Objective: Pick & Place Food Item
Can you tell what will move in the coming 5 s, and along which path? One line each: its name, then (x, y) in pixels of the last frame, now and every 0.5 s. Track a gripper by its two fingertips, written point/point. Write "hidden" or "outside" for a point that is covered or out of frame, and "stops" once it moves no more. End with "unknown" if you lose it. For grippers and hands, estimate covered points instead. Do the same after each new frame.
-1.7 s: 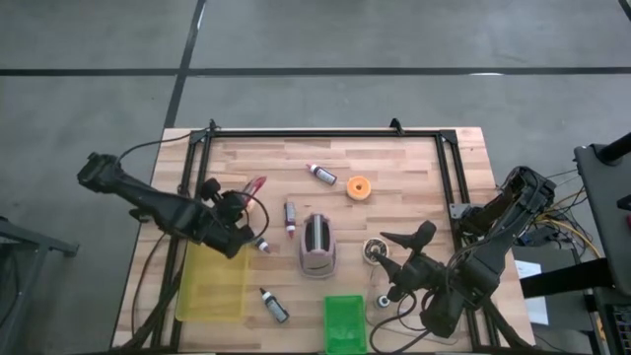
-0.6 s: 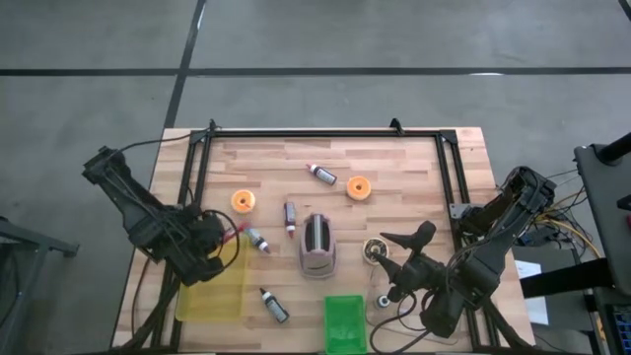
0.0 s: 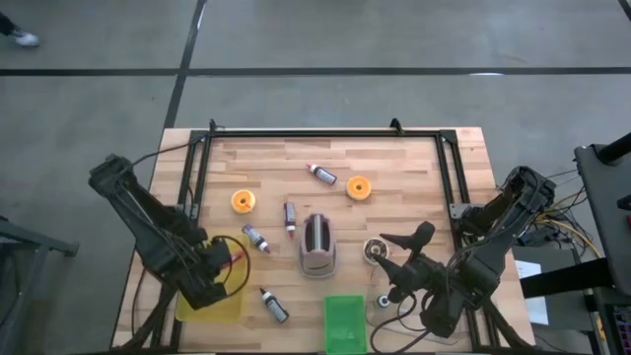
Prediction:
red food packet: (226, 264) (225, 276) (225, 288) (226, 280) (229, 277) stops
robot's left gripper: (220, 267)/(220, 267) (223, 291)/(223, 291) (210, 299)/(210, 299) (214, 282)/(214, 282) (222, 273)/(224, 283) (244, 248)/(248, 269) (279, 255)/(283, 277) (286, 246)/(286, 269) (278, 214)/(280, 234) (282, 212)/(284, 231) (284, 207)/(288, 226)
robot's right gripper: (372, 253)/(380, 235) (373, 253)/(380, 235) (373, 256)/(379, 238) (373, 256)/(379, 238) (373, 256)/(379, 238) (372, 256)/(379, 238) (362, 267)/(367, 249) (360, 275)/(362, 255) (371, 233)/(375, 215) (369, 221)/(373, 204) (371, 222)/(375, 206)

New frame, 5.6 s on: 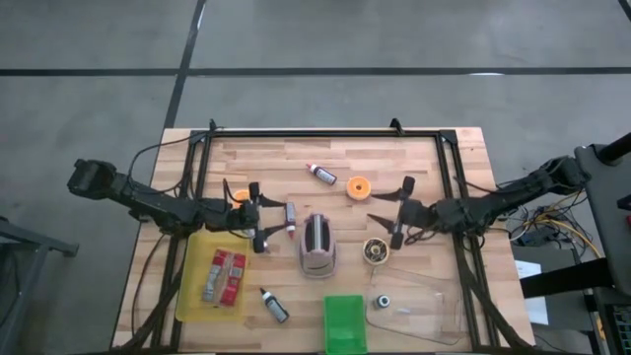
robot's left gripper: (287, 206)/(289, 226) (287, 209)/(287, 228) (286, 205)/(286, 223) (286, 197)/(288, 215) stops
robot's right gripper: (366, 213)/(371, 197) (366, 196)/(373, 182) (350, 196)/(359, 183) (357, 206)/(362, 192) (369, 202)/(371, 188) (366, 194)/(369, 180) (360, 197)/(362, 185) (355, 198)/(356, 187) (358, 202)/(359, 190) (357, 200)/(358, 190) (358, 194)/(359, 194)

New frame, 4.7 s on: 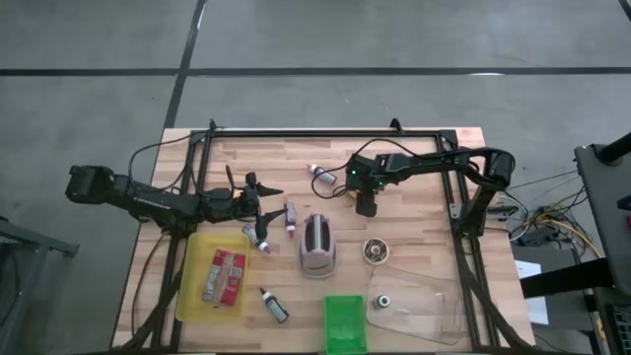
orange toy donut: (359, 187) (360, 183) (366, 193) (362, 230) (350, 284) (344, 316) (342, 324) (342, 329) (343, 334) stops
robot's right gripper: (358, 197)/(359, 191) (357, 192)/(357, 192) (366, 192)/(366, 192) (363, 237)/(363, 237) (353, 302)/(353, 302) (351, 328)/(351, 328) (349, 331)/(348, 331) (349, 335)/(347, 329) (346, 334)/(342, 319) (351, 294)/(349, 278) (364, 253)/(364, 239)

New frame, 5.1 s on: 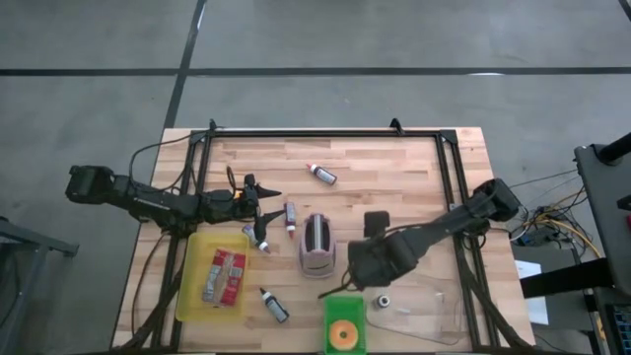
orange toy donut: (243, 201) hidden hidden hidden hidden (243, 201) (243, 201) (243, 201) (243, 197) (247, 179) (261, 192)
robot's left gripper: (282, 194)/(286, 211) (282, 195)/(286, 212) (280, 202)/(283, 219) (263, 188)/(272, 203) (246, 189)/(256, 202) (238, 187)/(248, 199) (235, 191)/(244, 204) (238, 193)/(245, 204) (241, 193)/(241, 193) (245, 180)/(245, 180) (266, 187)/(266, 187)
robot's right gripper: (366, 249)/(366, 235) (370, 240)/(370, 226) (360, 238)/(360, 223) (367, 237)/(367, 223) stops

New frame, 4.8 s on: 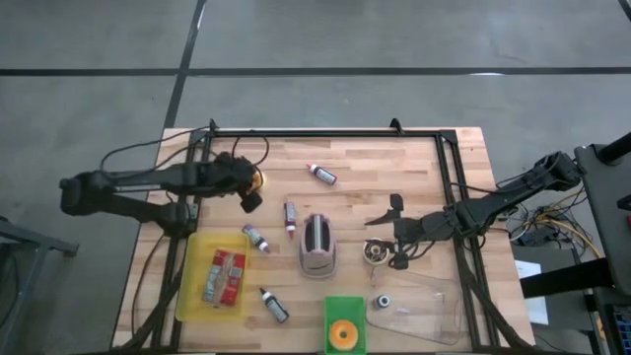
orange toy donut: (254, 180) (270, 210) (278, 261) (300, 300) (326, 315) (336, 318) (341, 319) (342, 321) (342, 322) (342, 320) (341, 317)
pink toy toaster: (317, 246) (317, 246) (317, 246) (317, 246) (317, 246) (317, 246) (317, 246) (317, 246) (317, 246) (314, 240) (310, 234)
robot's left gripper: (255, 179)/(255, 179) (270, 204)/(270, 205) (278, 256)/(278, 256) (304, 295)/(304, 295) (332, 310)/(332, 310) (343, 317)/(343, 317) (345, 313)/(345, 313) (345, 312)/(344, 314) (346, 310)/(341, 322) (347, 305)/(338, 325) (320, 267)/(315, 289)

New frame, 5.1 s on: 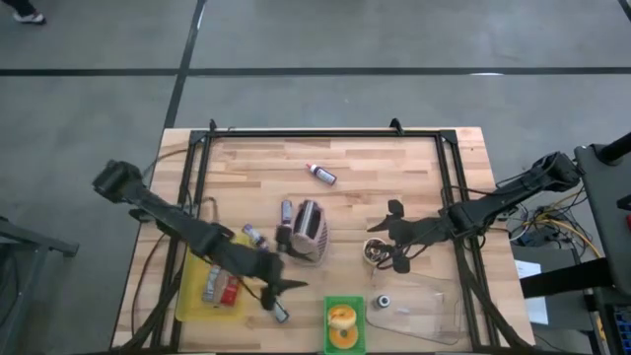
robot's left gripper: (312, 262)/(306, 284) (279, 239)/(277, 261) (266, 221)/(267, 241) (264, 218)/(266, 238) (265, 214)/(267, 234) stops
robot's right gripper: (368, 246)/(367, 233) (370, 244)/(370, 230) (369, 235)/(369, 222) (374, 230)/(374, 219) (346, 196)/(348, 186) (329, 191)/(331, 181) (328, 182)/(330, 172) (333, 180)/(336, 171) (327, 184)/(329, 175) stops

